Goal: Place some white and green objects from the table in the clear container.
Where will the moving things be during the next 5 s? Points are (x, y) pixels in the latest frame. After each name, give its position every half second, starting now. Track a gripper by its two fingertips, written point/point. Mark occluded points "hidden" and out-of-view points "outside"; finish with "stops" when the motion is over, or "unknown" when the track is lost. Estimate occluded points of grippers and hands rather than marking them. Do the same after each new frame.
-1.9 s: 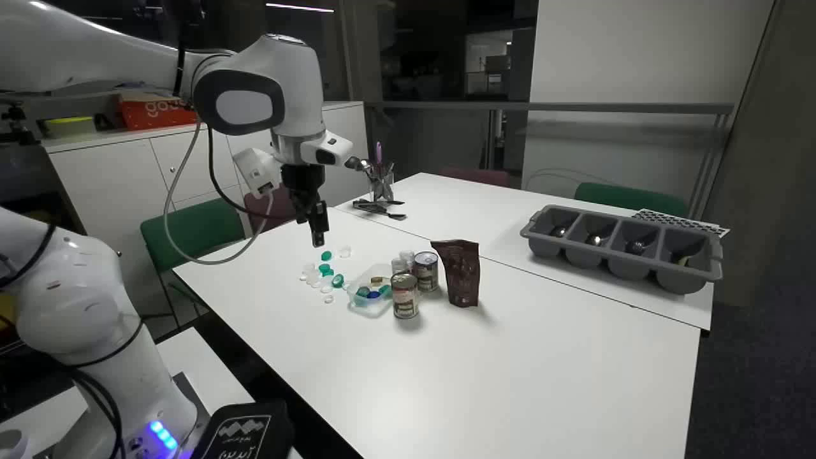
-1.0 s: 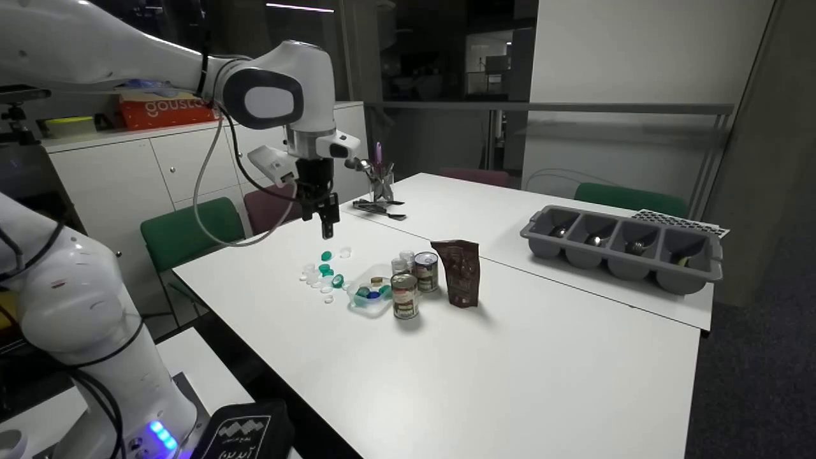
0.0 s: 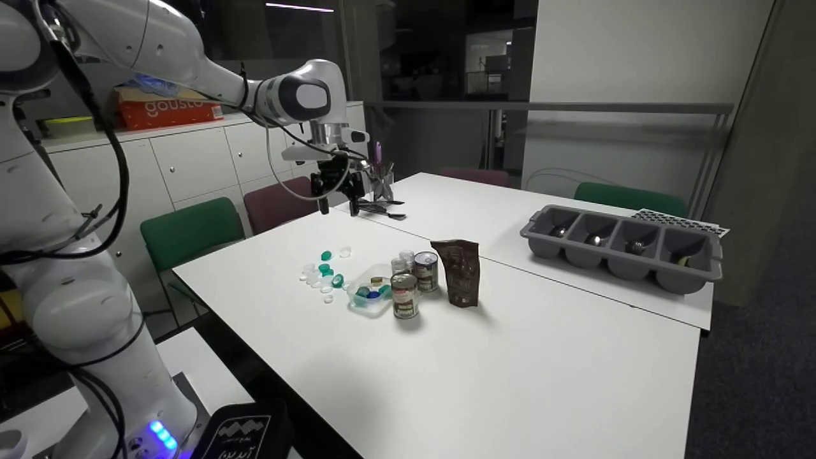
gripper: (355, 216)/(328, 215) (359, 218)/(331, 219) (368, 227)/(339, 235) (376, 231)/(350, 242) (379, 229)/(354, 241) (373, 243)/(350, 254) (357, 255)/(335, 263) (356, 258)/(333, 265) (358, 267)/(333, 274) (357, 273)/(338, 278) (349, 276)/(345, 277)

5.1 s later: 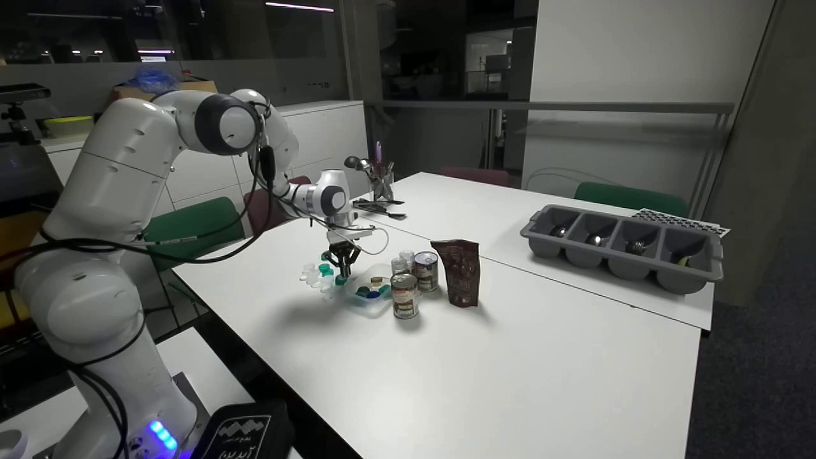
green bottle cap: (339, 280) (340, 272) (338, 273) (335, 274) (337, 278) (347, 280) (358, 289) stops
gripper: (348, 276)/(346, 277) (348, 271)/(347, 271) (343, 259)/(343, 259) (343, 269)/(342, 269) (343, 277)/(342, 277) (352, 276)/(351, 275) (357, 275)/(351, 272) (357, 270)/(339, 267) (359, 254)/(335, 258) (373, 250)/(349, 260) (377, 242)/(356, 255)

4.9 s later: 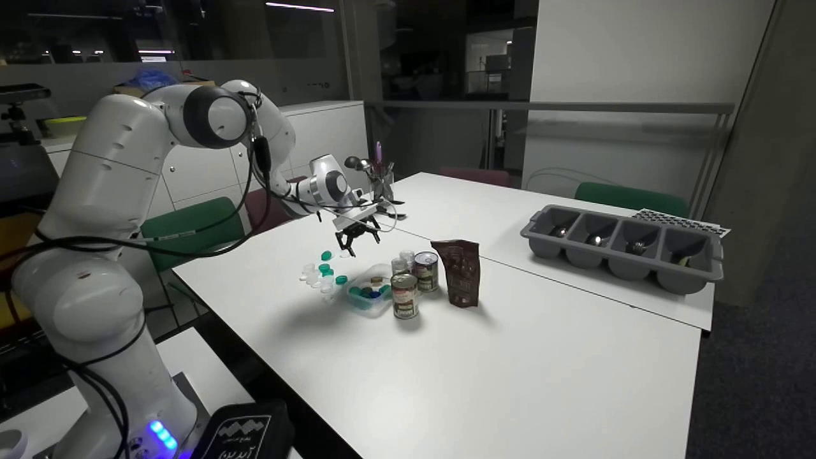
gripper: (378, 243)/(356, 255) (363, 246)/(340, 254) (359, 253)/(333, 256) (358, 259)/(332, 265) (369, 252)/(345, 265) (369, 241)/(349, 256) (359, 250)/(336, 260) (358, 251)/(335, 260) (358, 254)/(335, 264) (361, 258)/(339, 267) (364, 260)/(342, 270)

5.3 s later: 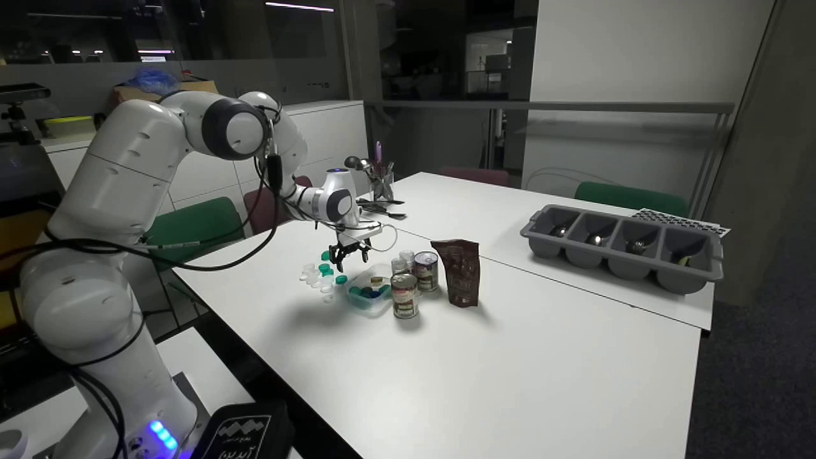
green bottle cap: (340, 279) (341, 279) (343, 277) (344, 273) (346, 269) (346, 266) (347, 267) (355, 277) (362, 287) stops
gripper: (365, 262)/(343, 271) (363, 268)/(342, 277) (359, 271)/(345, 277) (354, 273)/(352, 274) (355, 271)/(355, 271) (353, 264)/(353, 264) (355, 264)/(355, 264) (363, 269)/(362, 270) (370, 269)/(355, 273) (367, 259)/(341, 269) (362, 250)/(339, 264)

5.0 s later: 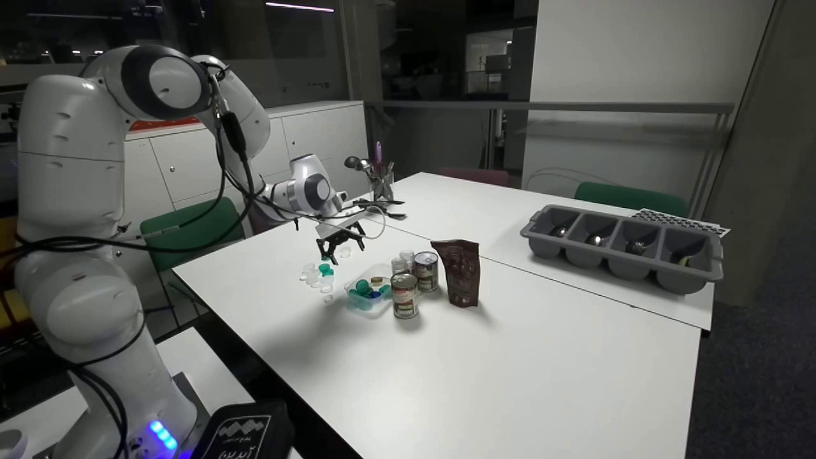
gripper: (362, 250)/(339, 264) (364, 253)/(346, 269) (360, 247)/(348, 265) (358, 247)/(346, 265) (359, 257)/(346, 274) (360, 258)/(346, 275) (362, 260)/(349, 277) (364, 264)/(350, 280) (364, 267)/(352, 282) (361, 273)/(357, 278) (359, 276)/(359, 276)

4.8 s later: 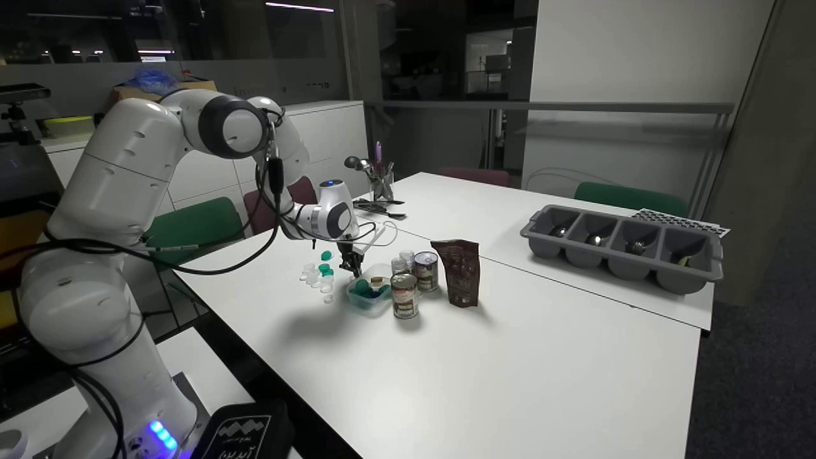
white bottle cap: (356, 275) (356, 272) (353, 263) (354, 264) (358, 279) (356, 293) stops
gripper: (359, 276)/(359, 276) (360, 272)/(360, 272) (358, 260)/(358, 260) (360, 260)/(360, 261) (366, 266)/(359, 272) (368, 259)/(350, 276) (349, 251)/(335, 270) (349, 250)/(330, 266) (355, 257)/(332, 270) (346, 267)/(322, 277) (349, 267)/(325, 277)

